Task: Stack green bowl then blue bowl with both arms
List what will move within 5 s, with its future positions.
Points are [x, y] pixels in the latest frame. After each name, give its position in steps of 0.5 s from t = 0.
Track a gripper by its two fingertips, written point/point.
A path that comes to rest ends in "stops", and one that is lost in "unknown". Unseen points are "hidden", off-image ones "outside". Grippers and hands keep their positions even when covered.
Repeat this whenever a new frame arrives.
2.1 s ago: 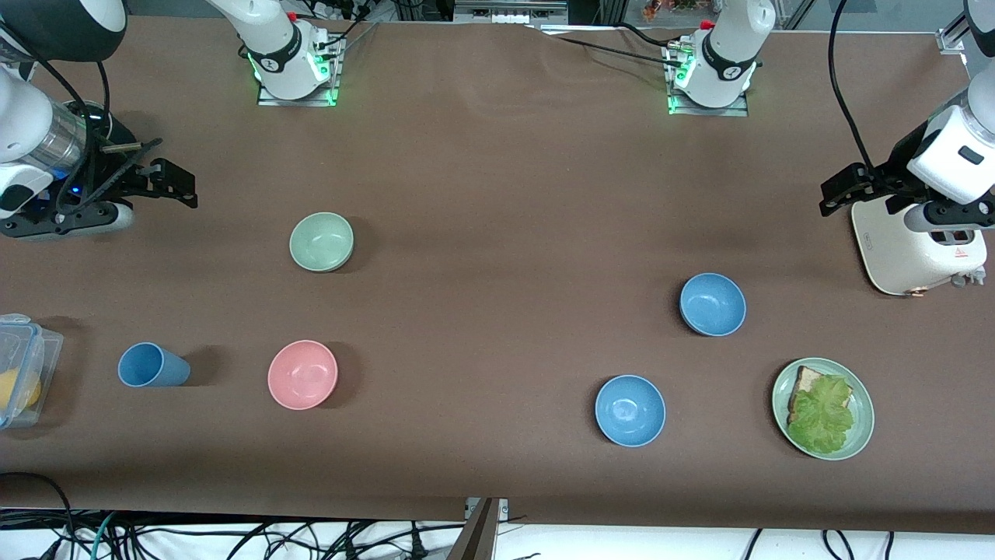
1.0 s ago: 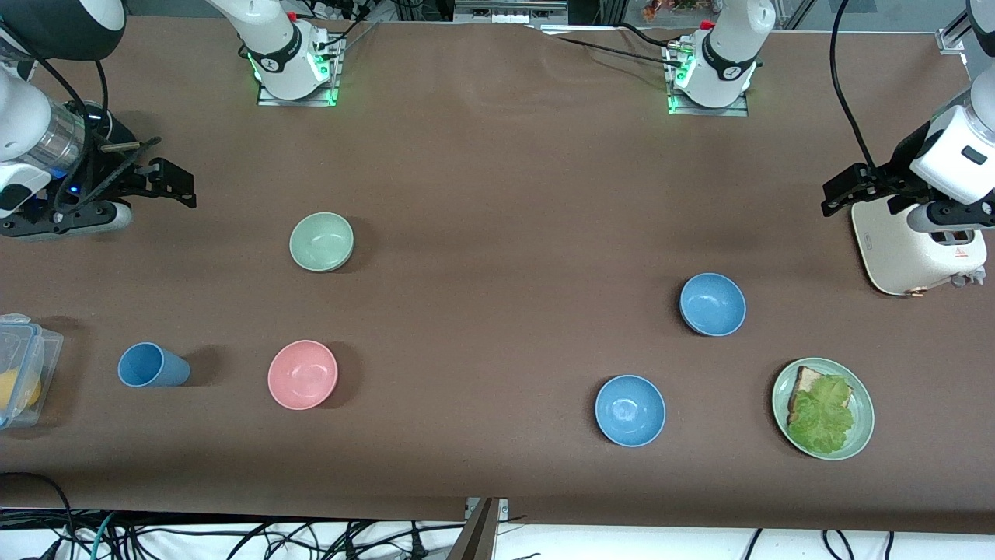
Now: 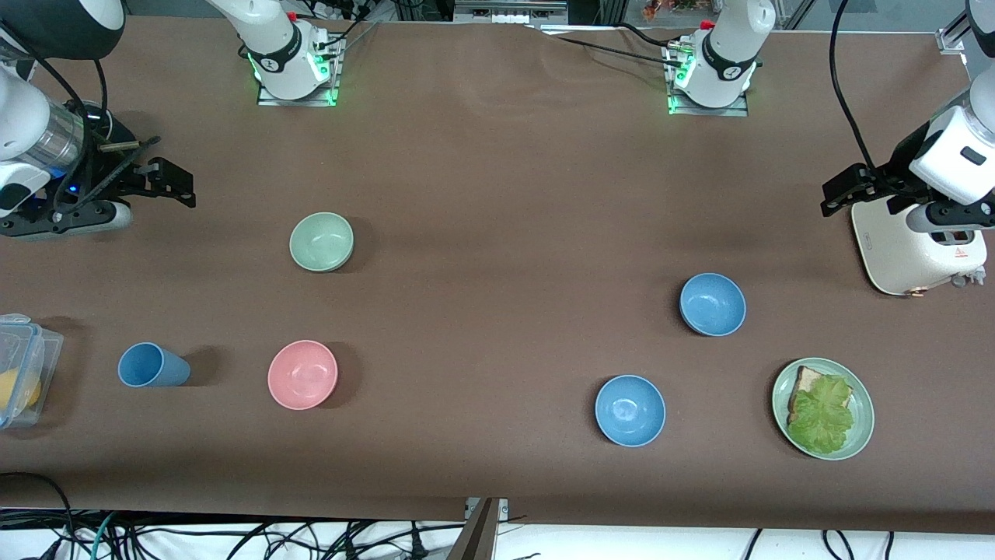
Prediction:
robot's right gripper: [132, 212]/[191, 203] [133, 210]/[192, 202] [139, 210]/[197, 201] [143, 210]/[200, 202] [147, 214]/[204, 205] [185, 233]/[236, 224] [246, 257]/[290, 249] [265, 259]/[306, 252] [274, 253]/[307, 248] [292, 251]/[300, 250] [300, 255]/[302, 255]

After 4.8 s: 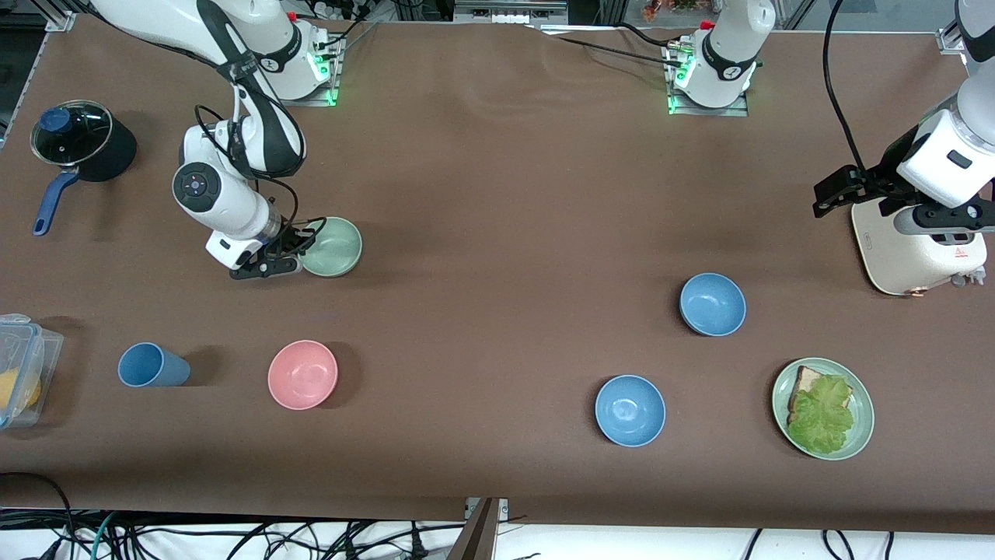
green bowl: [330, 246] [347, 266] [445, 283] [522, 292] [536, 288] stops
robot's left gripper: [818, 211]/[878, 209] [817, 211]/[878, 209] [817, 211]/[878, 209] [817, 211]/[878, 209] [816, 211]/[877, 209] [818, 213]/[878, 211] [815, 241]/[871, 236] [758, 318]/[798, 316] [726, 315]/[753, 315] [727, 306]/[733, 307] [735, 313]/[737, 313]
robot's right gripper: [299, 252]/[301, 252] [310, 271]/[312, 270] [428, 288]/[430, 288] [491, 288]/[492, 288] [504, 280]/[510, 281] [446, 302]/[482, 311] [290, 307]/[340, 311] [217, 236]/[270, 237] [168, 214]/[223, 214] [137, 208]/[193, 209] [127, 208]/[186, 210]

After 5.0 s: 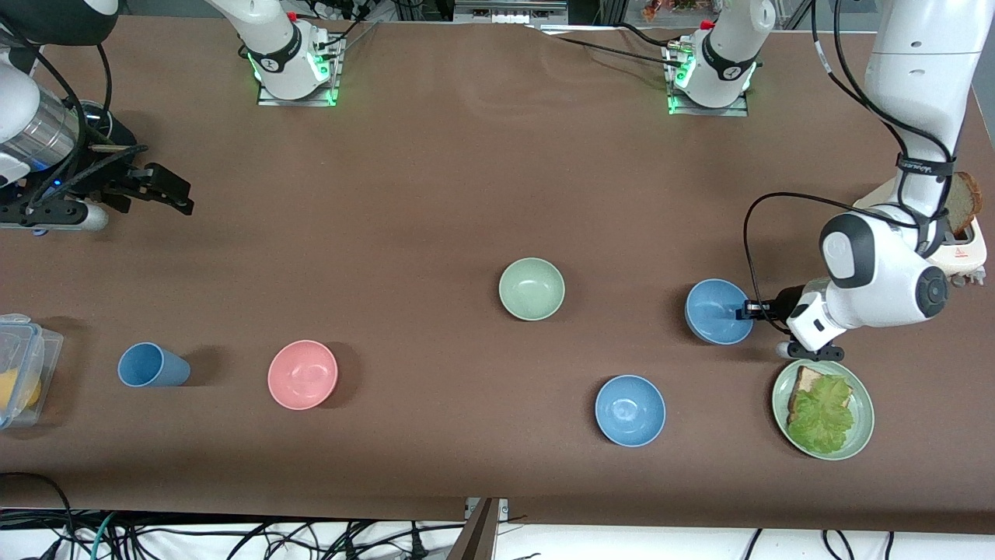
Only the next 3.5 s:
blue bowl: [718, 311] [640, 276] [583, 278] [542, 282] [535, 280] [532, 288] stops
robot's left gripper: [736, 314]/[738, 315] [664, 281]/[666, 281] [577, 279]/[579, 279] [563, 284]/[565, 285] [558, 282]/[560, 282] [538, 281]/[564, 282] [627, 293]/[671, 291] [778, 269]/[833, 263]
robot's right gripper: [130, 208]/[188, 210] [121, 207]/[181, 208] [120, 208]/[181, 209] [124, 211]/[184, 212] [116, 209]/[175, 211] [110, 208]/[168, 211] [152, 213]/[210, 210] [184, 209]/[243, 201]

